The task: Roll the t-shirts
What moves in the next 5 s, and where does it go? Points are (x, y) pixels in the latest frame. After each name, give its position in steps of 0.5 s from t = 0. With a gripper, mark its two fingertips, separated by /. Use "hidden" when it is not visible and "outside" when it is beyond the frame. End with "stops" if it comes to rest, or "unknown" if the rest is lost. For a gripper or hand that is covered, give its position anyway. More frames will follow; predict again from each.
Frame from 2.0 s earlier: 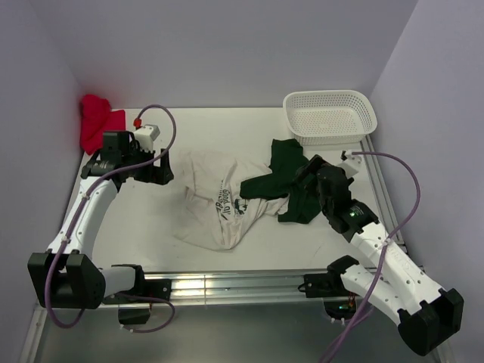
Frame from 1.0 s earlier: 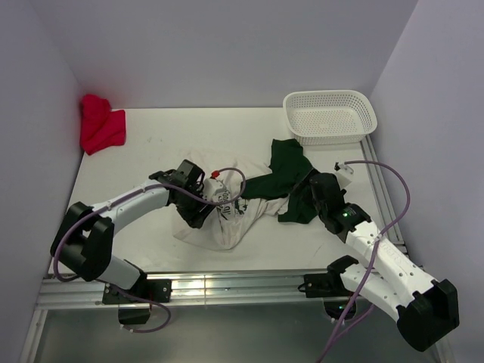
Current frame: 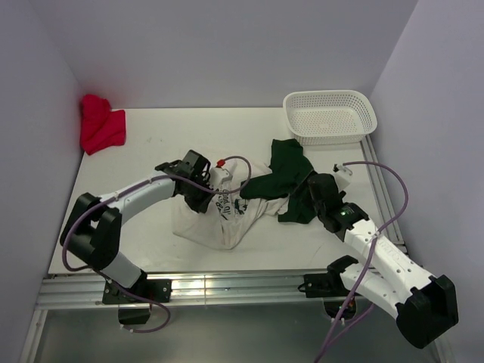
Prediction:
white and green printed t-shirt: (240, 190) (243, 188) (244, 187) (243, 187) (241, 182) (237, 164) (237, 170) (233, 182) stops
robot's left gripper: (206, 211)/(206, 211) (192, 191)/(192, 191) (183, 187)/(183, 187) (183, 187)/(183, 187) (175, 172)/(175, 172) (141, 131)/(141, 131) (125, 136)/(125, 136) (132, 202)/(132, 202) (133, 200)/(133, 200) (133, 197)/(133, 197) (133, 193)/(133, 193)
robot's right gripper: (297, 189)/(315, 202) (303, 202)/(319, 213) (305, 211)/(312, 216) (287, 214)/(296, 220) (301, 182)/(301, 182) (342, 136)/(342, 136) (342, 163)/(342, 163) (315, 219)/(317, 222) (317, 207)/(323, 216) (318, 208)/(325, 217) (320, 214)/(320, 214)

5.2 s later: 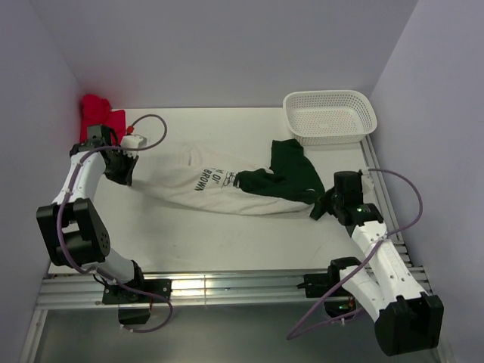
white and green printed t-shirt: (234, 182) (237, 167) (231, 169) (214, 167) (207, 139) (211, 150) (213, 158) (210, 165) (207, 172) stops
robot's left gripper: (131, 183)/(131, 183) (103, 137)/(103, 137) (55, 88)/(55, 88) (103, 92)/(103, 92) (87, 55)/(87, 55) (95, 114)/(95, 114) (121, 198)/(121, 198) (109, 204)/(109, 204) (107, 205)/(107, 205) stops
robot's right gripper: (322, 199)/(322, 199) (361, 138)/(361, 138) (392, 118)/(392, 118) (298, 77)/(298, 77) (284, 56)/(284, 56) (304, 109)/(304, 109) (296, 199)/(296, 199) (301, 208)/(301, 208) (306, 214)/(306, 215) (298, 188)/(306, 194) (261, 160)/(268, 163)

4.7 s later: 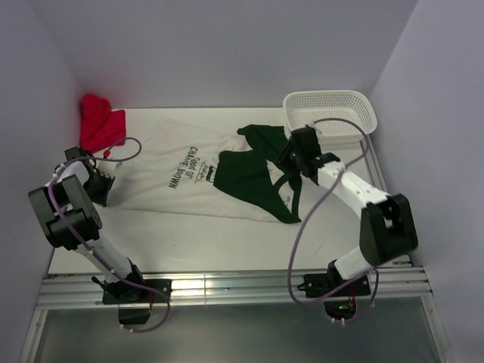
white and green printed t-shirt: (207, 173) (207, 173) (207, 173) (207, 173) (207, 173) (208, 175) (209, 184) (209, 189) stops
robot's left gripper: (105, 205)/(105, 205) (105, 204)/(105, 204) (105, 203)/(105, 203) (106, 203)/(106, 203) (106, 203)/(106, 203) (104, 202)/(104, 202) (101, 209)/(101, 209) (100, 211)/(101, 212) (95, 205)/(99, 207) (87, 182)/(99, 187) (97, 203)/(109, 207)
robot's right gripper: (276, 162)/(283, 166) (260, 164)/(270, 168) (270, 185)/(280, 190) (265, 185)/(272, 188) (273, 179)/(273, 179) (279, 213)/(279, 213) (268, 253)/(268, 253) (268, 264)/(274, 267) (276, 224)/(286, 232) (275, 204)/(284, 209) (270, 207)/(280, 212)

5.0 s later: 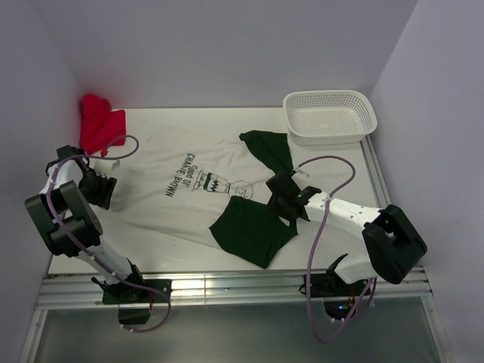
robot's left gripper: (97, 203)/(108, 208) (94, 210)/(106, 214) (105, 216)/(106, 217) (106, 216)/(106, 216) (106, 216)/(106, 216) (106, 216)/(106, 216) (104, 216)/(104, 216) (99, 201)/(99, 201) (116, 174)/(116, 174) (125, 169)/(125, 169) (131, 164)/(131, 164)
robot's right gripper: (270, 207)/(280, 212) (270, 209)/(275, 212) (272, 207)/(272, 207) (270, 206)/(270, 206) (243, 258)/(243, 258) (248, 302)/(248, 302) (242, 289)/(242, 289) (255, 253)/(255, 253) (273, 218)/(273, 218) (282, 199)/(282, 199) (283, 192)/(283, 192)

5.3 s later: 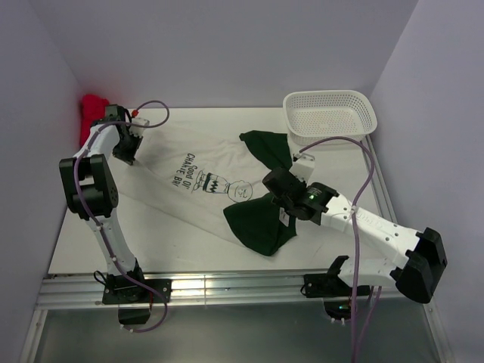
robot's left gripper: (132, 164)/(132, 164) (132, 164)/(132, 164) (136, 162)/(138, 163) (129, 156)/(143, 162) (129, 156)/(143, 162) (132, 162)/(146, 167) (190, 158)/(199, 167) (233, 171)/(236, 181) (258, 199)/(259, 209) (263, 204)/(264, 214) (264, 209)/(264, 209)
robot's right gripper: (281, 194)/(281, 194) (281, 197)/(281, 197) (284, 194)/(284, 194) (277, 196)/(277, 196) (238, 226)/(238, 226) (256, 234)/(256, 234) (258, 235)/(258, 235) (256, 234)/(256, 234) (257, 237)/(257, 237) (260, 240)/(260, 240) (262, 239)/(262, 239)

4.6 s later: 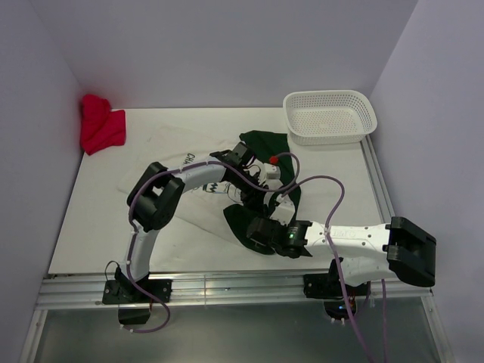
robot's left gripper: (263, 207)/(264, 213) (264, 206)/(264, 206) (258, 189)/(258, 189) (250, 184)/(250, 184) (244, 178)/(244, 178) (242, 182)/(242, 182) (242, 182)/(242, 182) (242, 183)/(242, 183) (241, 182)/(241, 183) (234, 171)/(243, 180) (169, 142)/(186, 149)
robot's right gripper: (260, 240)/(260, 240) (263, 237)/(263, 237) (271, 220)/(271, 220) (276, 200)/(276, 200) (278, 194)/(285, 197) (278, 197)/(287, 202) (274, 195)/(282, 200) (276, 197)/(276, 197) (276, 176)/(278, 177) (283, 187)/(292, 191) (271, 215)/(279, 220)

